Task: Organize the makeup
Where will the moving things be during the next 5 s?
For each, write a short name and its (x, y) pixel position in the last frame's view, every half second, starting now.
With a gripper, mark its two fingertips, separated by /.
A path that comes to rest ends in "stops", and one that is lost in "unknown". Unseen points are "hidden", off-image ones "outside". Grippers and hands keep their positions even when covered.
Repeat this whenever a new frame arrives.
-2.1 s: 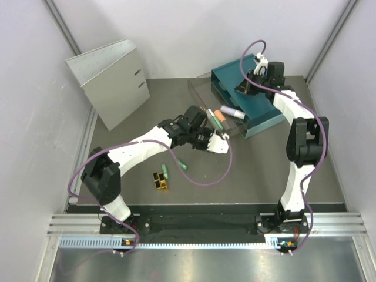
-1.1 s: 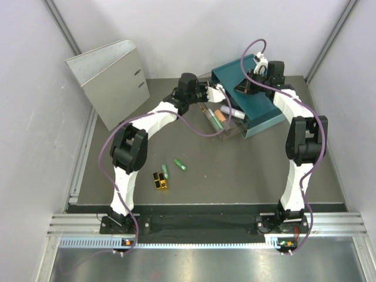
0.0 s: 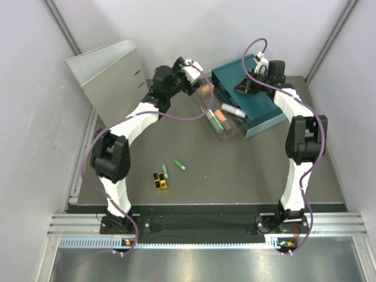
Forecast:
clear drawer with gold handle: (217, 106) (217, 106) (217, 106) (217, 106) (222, 103) (237, 99) (247, 97) stops
peach makeup sponge: (207, 89) (207, 89) (207, 89) (207, 89) (214, 85) (226, 82) hidden hidden hidden hidden hidden
peach tube with grey cap: (223, 120) (223, 120) (223, 120) (223, 120) (227, 116) (241, 110) hidden hidden hidden hidden hidden
mint tube with white cap: (214, 120) (214, 120) (214, 120) (214, 120) (219, 116) (235, 110) hidden hidden hidden hidden (240, 108)
robot's left gripper: (188, 66)/(200, 80) (182, 93)/(193, 105) (190, 106)/(198, 121) (198, 101)/(204, 117) (204, 94)/(211, 109) (225, 95)/(230, 110) (232, 90)/(238, 105) (226, 92)/(233, 108) (222, 99)/(231, 112) (225, 98)/(233, 110) (228, 102)/(234, 113)

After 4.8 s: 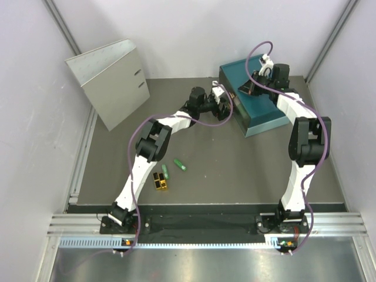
teal drawer organizer: (257, 96) (257, 96) (257, 96) (257, 96) (257, 96) (256, 97) (255, 98) (253, 99) (251, 100) stops
clear drawer with gold handle: (247, 97) (247, 97) (247, 97) (247, 97) (246, 97) (246, 98) (245, 99) (244, 101) (242, 103) stops
clear drawer with gold handle: (244, 106) (244, 106) (244, 106) (244, 106) (243, 107) (239, 109) (233, 113) (227, 118) (222, 123) (219, 125) (219, 125)
mint tube with white cap: (240, 108) (240, 108) (240, 108) (240, 108) (240, 108) (240, 109) (240, 111) (240, 113) stops
robot's left gripper: (226, 101)/(233, 113) (229, 104)/(232, 109) (229, 104)/(232, 109) (230, 104)/(234, 111) (230, 105)/(232, 110) (224, 109)/(227, 114) (218, 114)/(221, 120) (212, 120)/(215, 126) (206, 127)/(209, 133) (204, 128)/(207, 136) (199, 122)/(206, 139)
robot's right gripper: (239, 90)/(239, 90) (239, 90)/(239, 90) (239, 90)/(239, 90) (239, 90)/(239, 90) (239, 90)/(239, 90) (238, 92)/(238, 92) (236, 94)/(236, 94) (235, 96)/(235, 96) (234, 98)/(234, 98) stops

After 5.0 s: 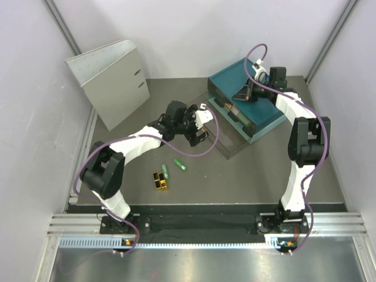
small green tube: (180, 164) (180, 164) (180, 164) (180, 164) (181, 164) (184, 160) (192, 139) (204, 126) (211, 128) (208, 132) (207, 132)
robot's left gripper: (198, 122)/(205, 139) (180, 125)/(194, 137) (172, 133)/(191, 137) (168, 162)/(187, 159) (175, 167)/(192, 163) (184, 164)/(185, 163) (190, 141)/(192, 140) (208, 121)/(210, 120) (205, 123)/(216, 119) (182, 137)/(194, 134) (164, 169)/(178, 166)

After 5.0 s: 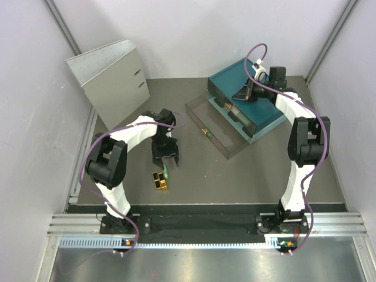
small pale green tube: (165, 172) (165, 172) (174, 161) (197, 122) (212, 118) (213, 115) (209, 120) (205, 125) stops
black and gold lipstick: (163, 181) (163, 181) (163, 181) (163, 181) (163, 181) (163, 181) (163, 181) (163, 181) (164, 181) (168, 180) (171, 176)
robot's left gripper: (164, 169)/(177, 166) (162, 172)/(173, 169) (171, 163)/(173, 163) (198, 114)/(200, 113) (207, 115)/(212, 111) (202, 112)/(210, 107) (170, 148)/(180, 145) (158, 173)/(170, 170) (159, 182)/(170, 179) (167, 181)/(179, 179) (168, 183)/(173, 183)

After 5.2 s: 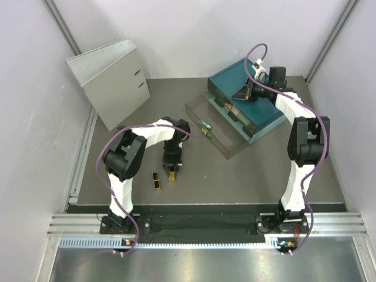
black and gold lipstick: (172, 174) (204, 131) (220, 128) (223, 130) stops
black and gold lipstick: (156, 181) (156, 181) (156, 181) (156, 181) (156, 181) (156, 181) (170, 153) (199, 122) (210, 119) (214, 122) (214, 122)
robot's left gripper: (170, 176)/(175, 176) (206, 122)/(211, 121) (215, 125)/(226, 122) (191, 124)/(204, 121) (157, 174)/(172, 170) (152, 188)/(164, 185) (169, 158)/(173, 157) (203, 120)/(207, 119) (209, 121)/(216, 118) (205, 118)/(215, 113) (184, 132)/(201, 129)

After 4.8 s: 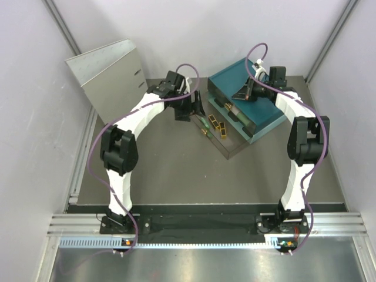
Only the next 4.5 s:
clear drawer with gold handle: (219, 125) (219, 125) (219, 125) (226, 120) (238, 112) (241, 110) stops
small green tube: (207, 132) (207, 132) hidden hidden hidden hidden (231, 118) stops
black and gold lipstick: (223, 130) (223, 130) (223, 130) (230, 127) (240, 123) hidden hidden hidden hidden hidden
robot's left gripper: (191, 121)/(206, 117) (181, 138)/(197, 140) (193, 137)/(206, 145) (206, 129)/(218, 137) (222, 118)/(234, 127) (223, 119)/(235, 127) (198, 106)/(214, 115) (175, 109)/(193, 116) (159, 110)/(178, 113) (148, 114)/(167, 114)
robot's right gripper: (233, 98)/(233, 98) (233, 98)/(233, 98) (233, 98)/(233, 98) (233, 98)/(233, 98) (233, 98)/(233, 98) (233, 98)/(233, 98) (233, 98)/(233, 98) (238, 92)/(239, 92) (230, 93)/(238, 92) (207, 96)/(224, 88)

